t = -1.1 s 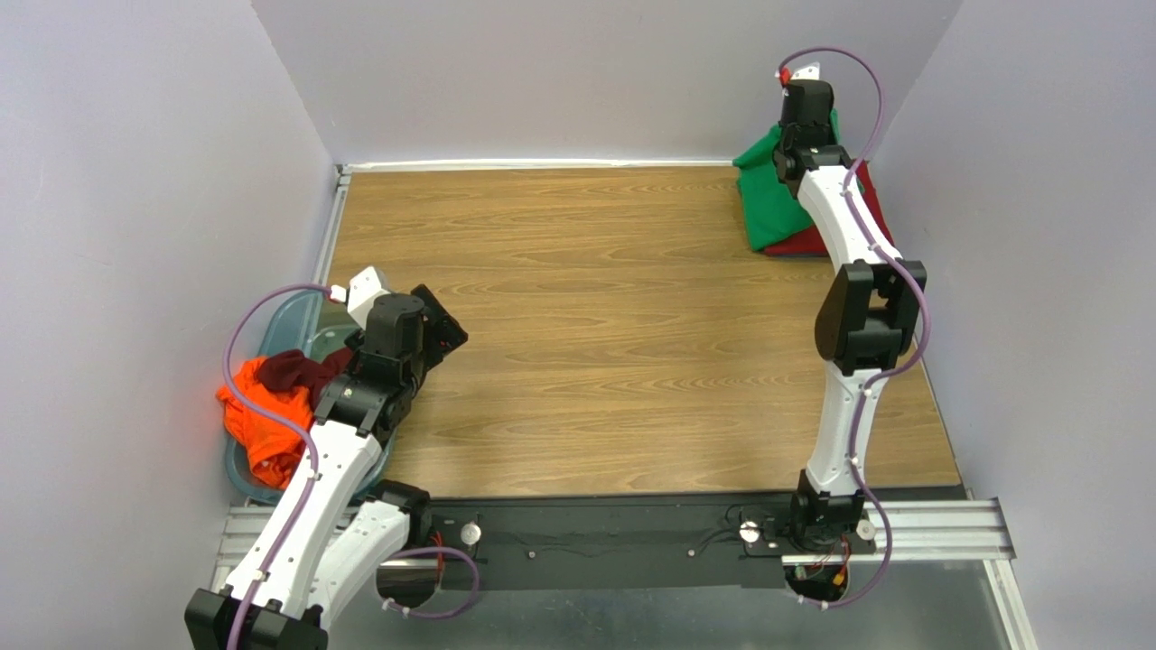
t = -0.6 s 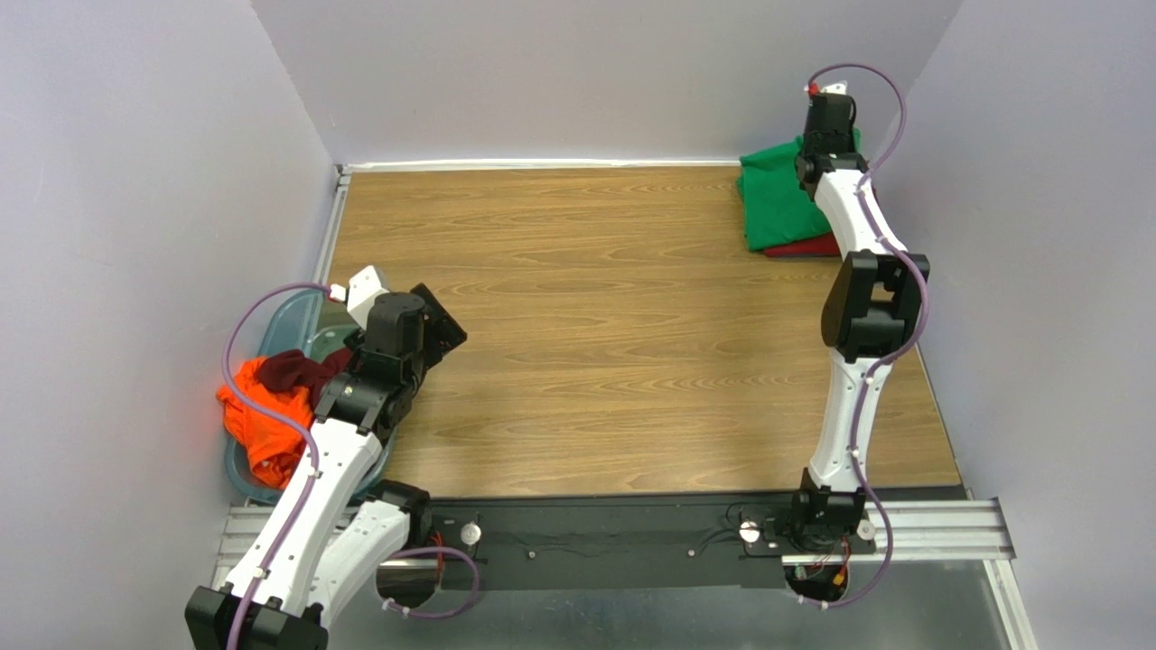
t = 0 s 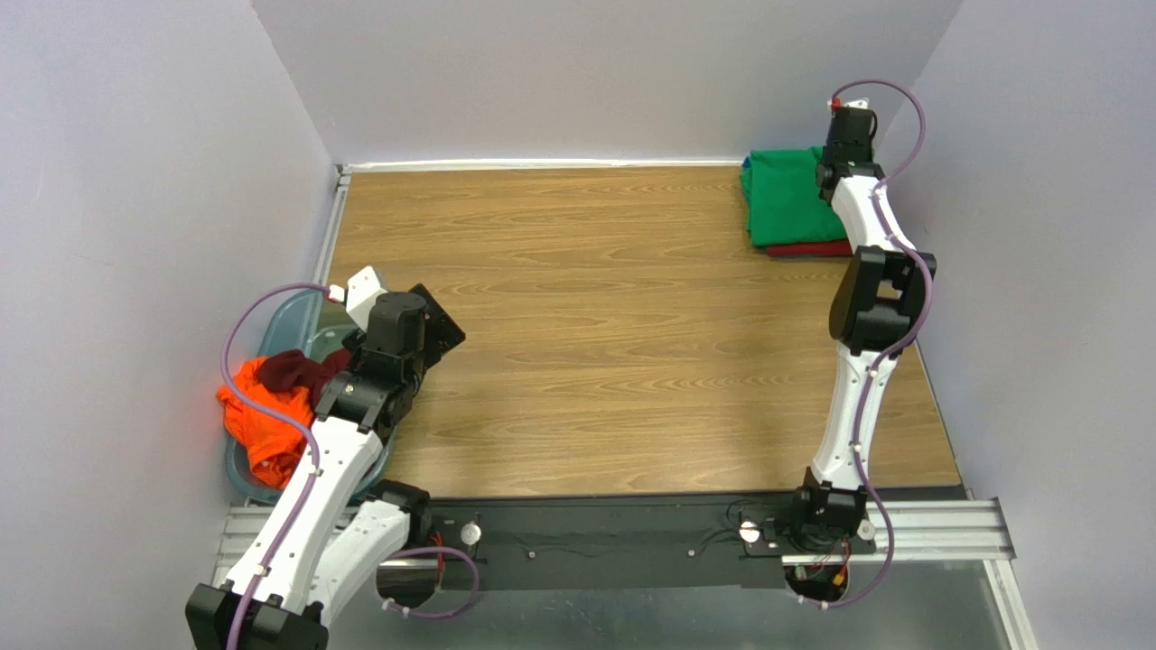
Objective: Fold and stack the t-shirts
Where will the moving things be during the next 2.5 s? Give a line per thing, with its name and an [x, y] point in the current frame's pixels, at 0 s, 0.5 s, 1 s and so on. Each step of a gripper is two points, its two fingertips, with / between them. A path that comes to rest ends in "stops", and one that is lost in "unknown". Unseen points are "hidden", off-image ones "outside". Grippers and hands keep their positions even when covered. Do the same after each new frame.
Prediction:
left gripper: [419, 287]/[349, 341] [419, 287]/[349, 341] [419, 287]/[349, 341] [408, 285]/[341, 343] [396, 282]/[356, 312] [390, 291]/[374, 307]
right gripper: [840, 153]/[847, 153] [854, 152]/[862, 152] [831, 141]/[901, 137] [815, 182]/[896, 184] [806, 265]/[871, 294] [795, 321]/[849, 350]

